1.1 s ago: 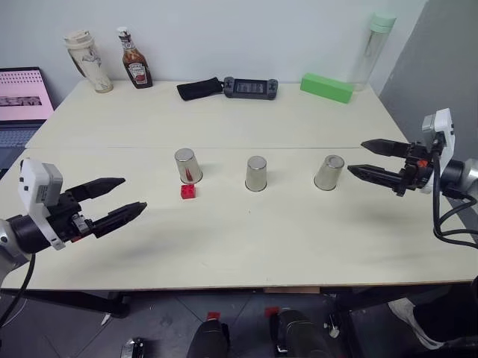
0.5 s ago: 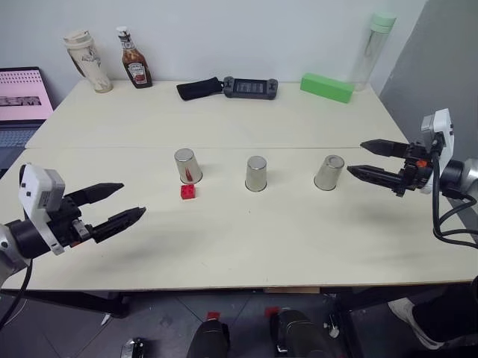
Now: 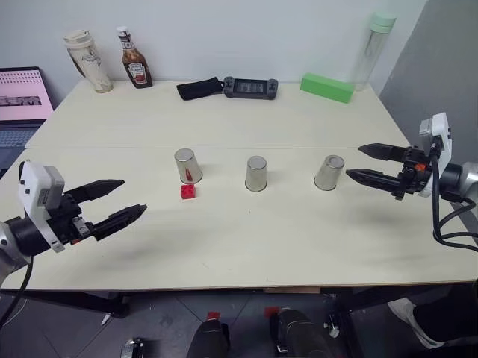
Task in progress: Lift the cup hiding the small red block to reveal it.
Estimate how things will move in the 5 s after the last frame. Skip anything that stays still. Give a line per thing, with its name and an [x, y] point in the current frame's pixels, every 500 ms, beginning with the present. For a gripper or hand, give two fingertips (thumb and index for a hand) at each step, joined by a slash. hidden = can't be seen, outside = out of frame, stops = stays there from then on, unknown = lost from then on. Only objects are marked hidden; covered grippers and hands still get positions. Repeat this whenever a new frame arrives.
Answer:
steel cup: [188, 166] [188, 166] [188, 166] [188, 166] [188, 166] [187, 186] [196, 181] [237, 161] [258, 174] stops
steel cup: [256, 174] [256, 174] [256, 174] [256, 174] [256, 174] [256, 174] [251, 176] [219, 184] [180, 172] stops
left gripper: [125, 181]/[146, 206] [125, 180]/[148, 206] [125, 187]/[147, 212] [127, 189]/[149, 214] [126, 189]/[149, 214] [125, 189]/[147, 214] [124, 195]/[146, 220] [121, 194]/[144, 219] [121, 191]/[143, 217] [123, 189]/[145, 215] [132, 188]/[154, 213]
right gripper: [358, 148]/[345, 172] [358, 147]/[345, 170] [358, 147]/[345, 171] [359, 142]/[346, 166] [353, 138]/[340, 163] [351, 139]/[338, 163] [349, 142]/[335, 166] [348, 146]/[333, 169] [344, 144]/[332, 170] [343, 145]/[331, 171] [340, 145]/[328, 171]
hand on the left: outside outside outside [349, 116]/[332, 117] [199, 166]/[174, 168] [197, 188]/[173, 192] [206, 182]/[184, 184] [246, 159]/[224, 162] [270, 175]/[252, 180] outside outside
hand on the right: outside outside outside outside outside outside [255, 171]/[242, 161] [227, 185]/[212, 188] [188, 173]/[170, 178] outside outside

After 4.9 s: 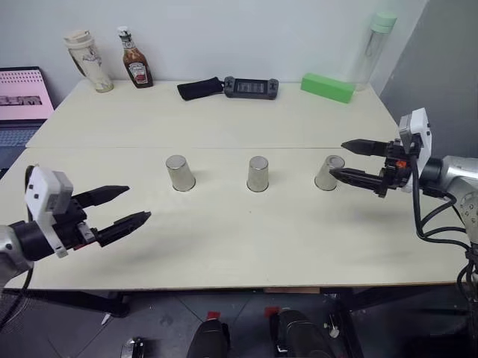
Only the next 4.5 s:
steel cup: [258, 174] [258, 174] [258, 174] [258, 174] [258, 174] [258, 174] [264, 151] [279, 175] [279, 190] [279, 190]
left gripper: [129, 188]/[151, 213] [149, 187]/[171, 212] [183, 188]/[205, 213] [212, 188]/[235, 209] [214, 190]/[236, 211] [213, 192]/[235, 213] [214, 196]/[234, 219] [214, 193]/[235, 216] [214, 192]/[235, 215] [208, 191]/[228, 213]
right gripper: [341, 145]/[329, 171] [323, 142]/[310, 167] [272, 127]/[252, 148] [272, 139]/[249, 155] [267, 151]/[247, 168] [264, 157]/[249, 172] [270, 137]/[252, 151] [285, 162]/[267, 176] [284, 175]/[266, 190] [291, 148]/[272, 172]

